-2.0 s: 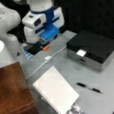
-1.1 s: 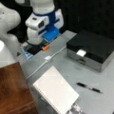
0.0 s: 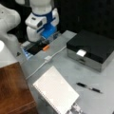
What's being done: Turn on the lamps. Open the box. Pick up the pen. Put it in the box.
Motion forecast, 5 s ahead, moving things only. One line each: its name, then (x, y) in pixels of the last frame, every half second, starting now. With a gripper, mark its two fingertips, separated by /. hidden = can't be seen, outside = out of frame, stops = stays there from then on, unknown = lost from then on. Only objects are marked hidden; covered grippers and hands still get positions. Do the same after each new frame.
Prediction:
gripper: (41, 42)/(50, 34) (42, 43)/(51, 36) (42, 44)/(51, 36) (40, 44)/(49, 37) (38, 44)/(47, 37) (38, 44)/(45, 38) (40, 42)/(42, 40) (40, 42)/(40, 42) (40, 43)/(40, 43) (43, 48)/(43, 48) (44, 51)/(44, 51)

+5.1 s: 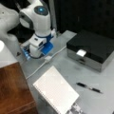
gripper: (45, 52)/(45, 52) (46, 56)/(46, 56) (46, 58)/(46, 58) (48, 59)/(48, 59) (48, 60)/(48, 60) (47, 59)/(47, 59) (48, 56)/(48, 56) (48, 53)/(48, 53) (46, 48)/(46, 48) (44, 45)/(44, 45) (43, 46)/(47, 42)

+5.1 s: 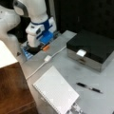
gripper: (42, 47)/(48, 41) (43, 46)/(51, 38) (48, 45)/(56, 37) (58, 44)/(66, 35) (62, 47)/(71, 38) (66, 51)/(76, 40) (67, 56)/(77, 45) (70, 57)/(79, 45) (72, 59)/(80, 47) (75, 60)/(82, 47) (78, 60)/(84, 47)

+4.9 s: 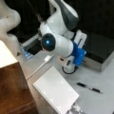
black box lid: (93, 43) (93, 43) (93, 43) (93, 43) (93, 43) (93, 43) (93, 43) (93, 43) (93, 43) (93, 41) (94, 38)
gripper: (77, 59)/(83, 46) (79, 60)/(84, 47) (79, 60)/(84, 47) (79, 60)/(84, 47) (78, 59)/(83, 47) (80, 56)/(82, 51) (82, 51)/(82, 50) (82, 51)/(82, 50) (82, 51)/(82, 50) (83, 48)/(83, 47) (83, 43)/(84, 43)

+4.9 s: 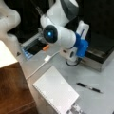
black box lid: (94, 39) (95, 36) (96, 34) (97, 32) (98, 29) (100, 25) (101, 24) (102, 23) (103, 22) (103, 21) (104, 21)
gripper: (83, 45)/(83, 44) (84, 38)/(85, 37) (85, 36)/(86, 35) (87, 32)/(87, 31) (90, 27)/(90, 26) (95, 18)/(95, 17) (97, 15)/(97, 14) (98, 12)/(99, 11) (100, 10)/(100, 9) (98, 16)/(101, 7) (97, 17)/(101, 3)

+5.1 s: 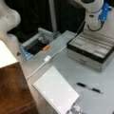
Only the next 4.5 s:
gripper: (97, 17)/(101, 3) (97, 16)/(101, 1) (92, 15)/outside (88, 19)/(94, 4) (83, 23)/(90, 9) (79, 30)/(87, 17) (78, 44)/(86, 32) (78, 52)/(85, 42) (78, 61)/(85, 51) (77, 64)/(84, 55)

